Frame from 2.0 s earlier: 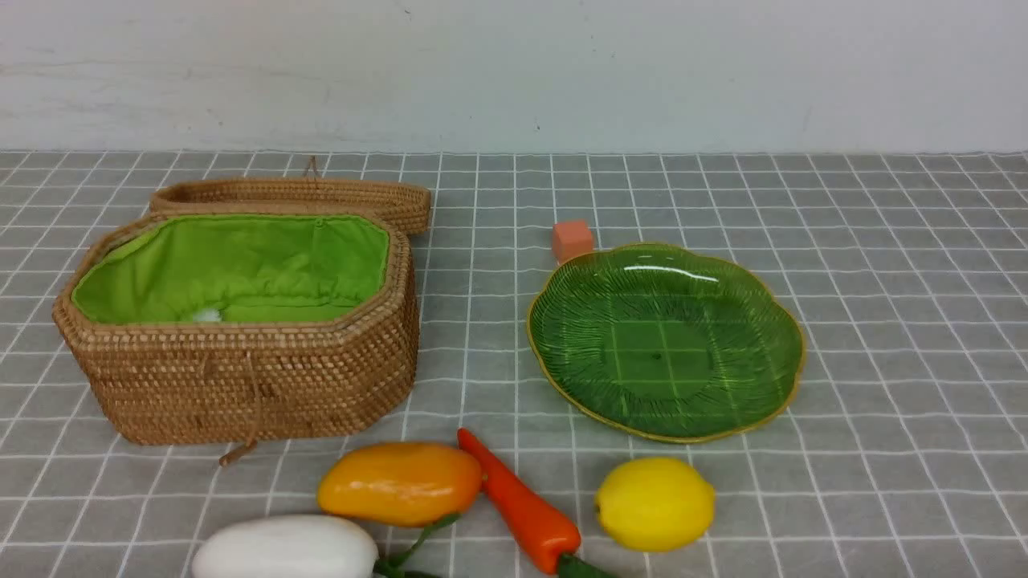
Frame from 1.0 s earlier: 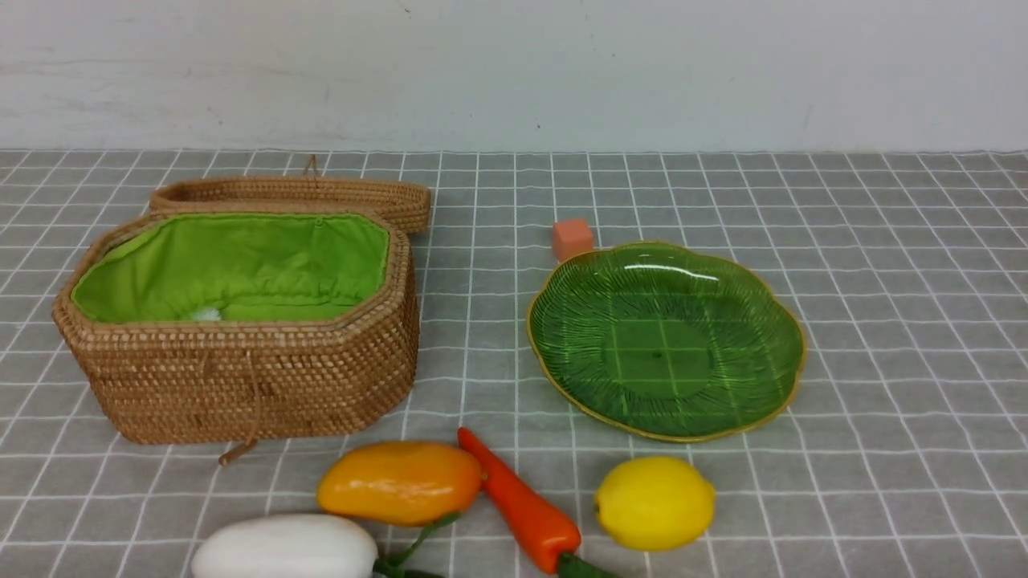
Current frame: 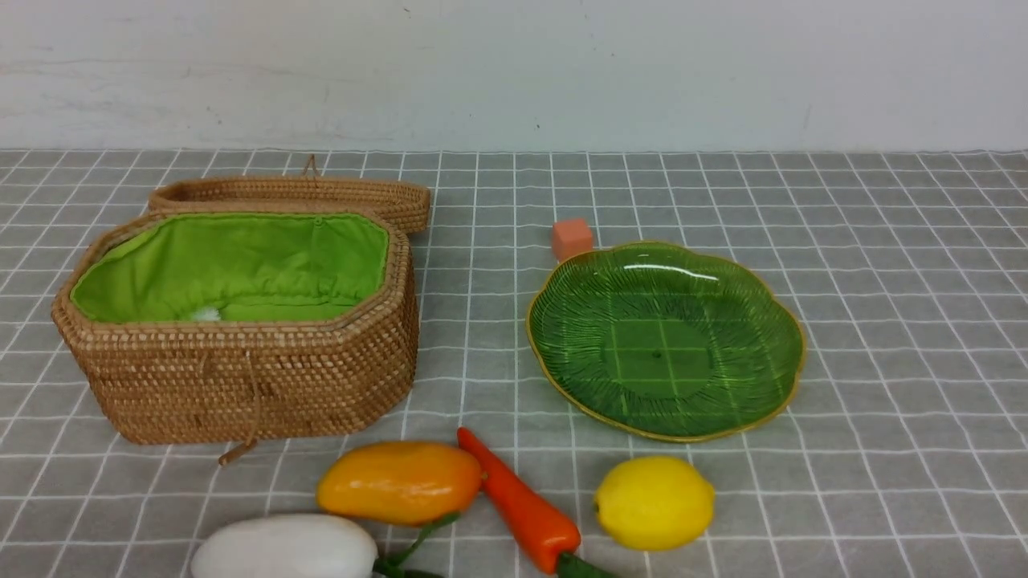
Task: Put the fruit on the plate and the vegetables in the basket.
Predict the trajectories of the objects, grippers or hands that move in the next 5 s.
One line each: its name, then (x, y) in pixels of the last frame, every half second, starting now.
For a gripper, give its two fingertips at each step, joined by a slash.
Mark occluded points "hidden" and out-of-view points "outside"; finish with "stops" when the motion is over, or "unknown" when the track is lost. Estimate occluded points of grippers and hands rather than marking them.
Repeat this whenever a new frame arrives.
white radish: (291, 552) (291, 552) (291, 552) (291, 552) (294, 549) (269, 531) (212, 354) (198, 201) (217, 233) hidden hidden
robot's left gripper: outside outside/(36, 362) (163, 464)/(198, 481) (251, 464)/(261, 562) (284, 517)/outside (272, 515)/outside (164, 304)/(195, 383) (195, 191)/(229, 256) (151, 232)/(196, 315) (264, 574)/outside outside

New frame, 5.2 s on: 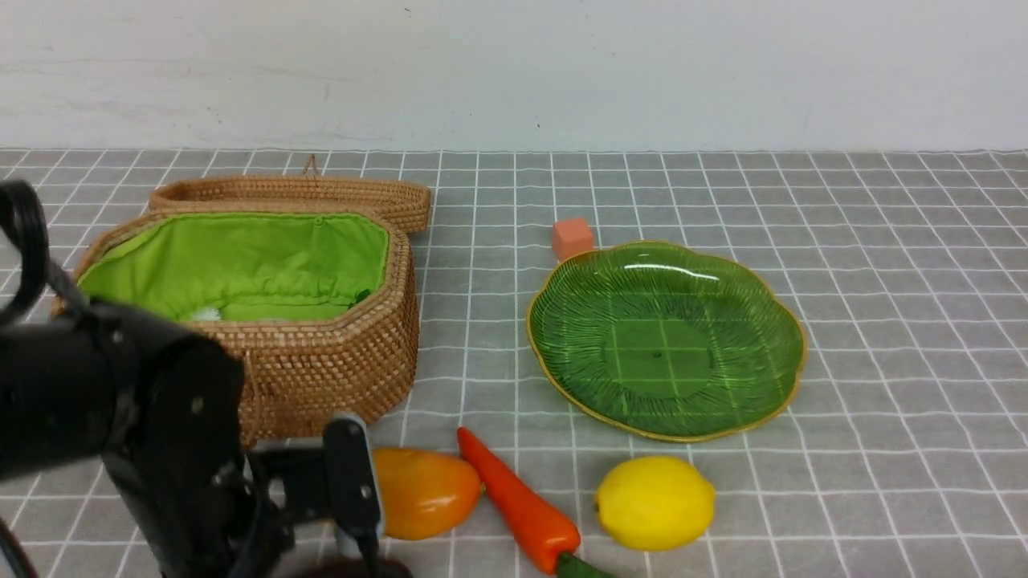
purple eggplant: (329, 572) (249, 199) (269, 245) (288, 291) (296, 305) stops
orange mango: (398, 493) (398, 493) (398, 493) (398, 493) (398, 493) (400, 500) (464, 436) (617, 262) (642, 278) (682, 333) (685, 345)
robot's left gripper: outside (176, 197)/(190, 243) (191, 230)/(209, 269) (131, 192)/(186, 273) (324, 433)/(334, 505) (386, 478)/(389, 551) (364, 483)/(367, 551) (596, 261)/(648, 291) (621, 311)/(669, 330) (590, 279)/(652, 305) (249, 112)/(267, 119)

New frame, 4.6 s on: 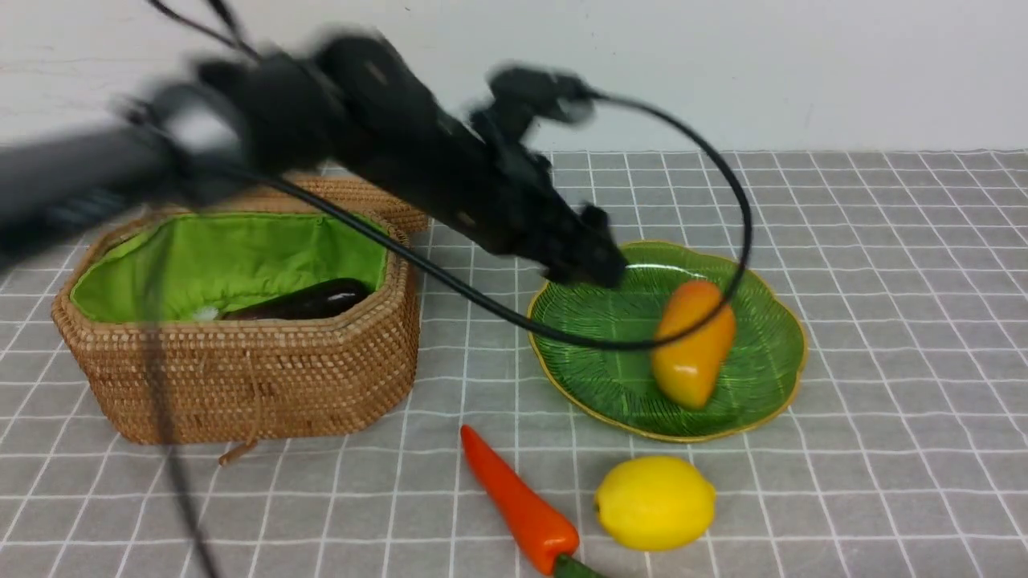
orange mango: (692, 344) (683, 345) (642, 326) (668, 335) (705, 353) (685, 345) (674, 340) (678, 341) (699, 348) (688, 345) (691, 346)
robot's left gripper: (566, 252)/(622, 279) (92, 44)/(93, 44) outside outside outside outside stops
robot's right gripper: outside outside outside outside outside outside outside outside outside (891, 558)/(921, 536) outside

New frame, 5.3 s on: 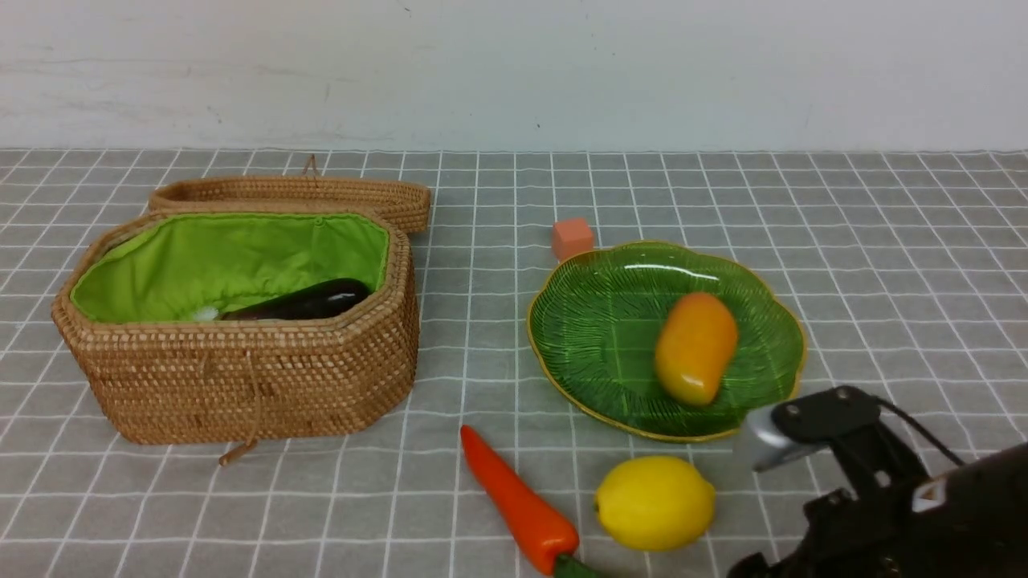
orange mango: (696, 347) (694, 347) (698, 348) (697, 348) (677, 340) (656, 331) (652, 331) (657, 329) (655, 332) (656, 327) (660, 322)
dark purple round fruit: hidden hidden hidden (776, 353) (751, 359) hidden (724, 303) (720, 301) hidden hidden hidden
yellow lemon: (655, 503) (654, 503) (652, 503) (652, 503) (652, 503) (652, 503) (647, 499) (642, 494) (639, 484) (639, 484) (640, 470)
robot's right gripper: outside outside (680, 538)/(737, 522) (753, 322)/(810, 334) (743, 324)/(815, 340) (696, 419)/(720, 360) (678, 547)/(656, 470) (665, 531)/(655, 468) (685, 379)/(685, 378) (647, 502)/(637, 417) (645, 532)/(638, 463)

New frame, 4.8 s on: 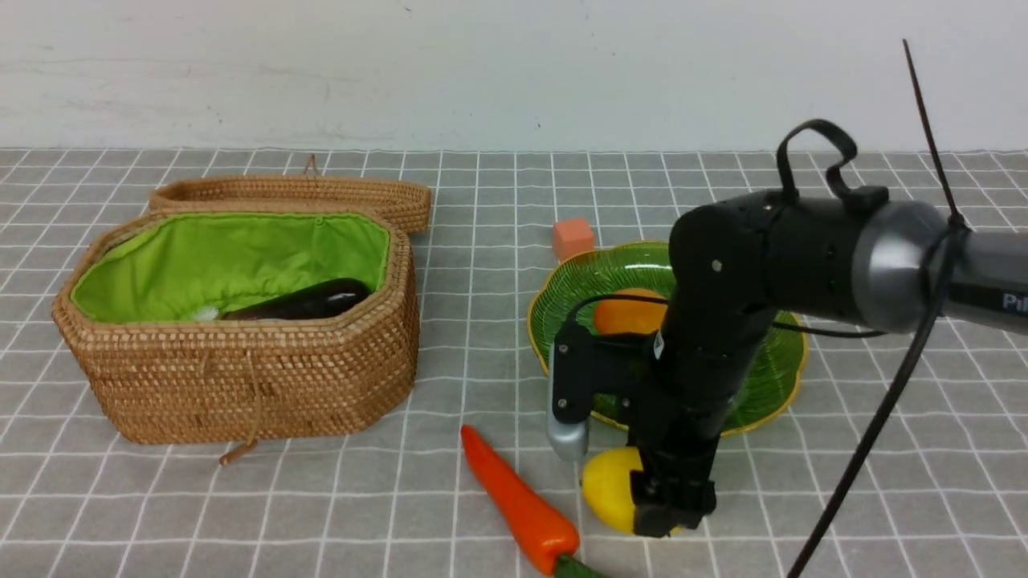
yellow lemon: (641, 491) (638, 429) (647, 410) (656, 392) (663, 377) stops
orange carrot: (528, 511) (528, 511) (528, 511) (528, 511) (510, 478) (415, 315) (321, 151) (244, 242) (258, 288) stops
robot's right gripper: (645, 534)/(638, 464) (638, 477)/(642, 410) (656, 380)/(684, 329) (643, 397)/(686, 348) (506, 488)/(540, 440) (498, 511)/(521, 482) (281, 123)/(317, 102) (216, 226)/(285, 174) (548, 190)/(550, 189) (894, 310)/(894, 310) outside

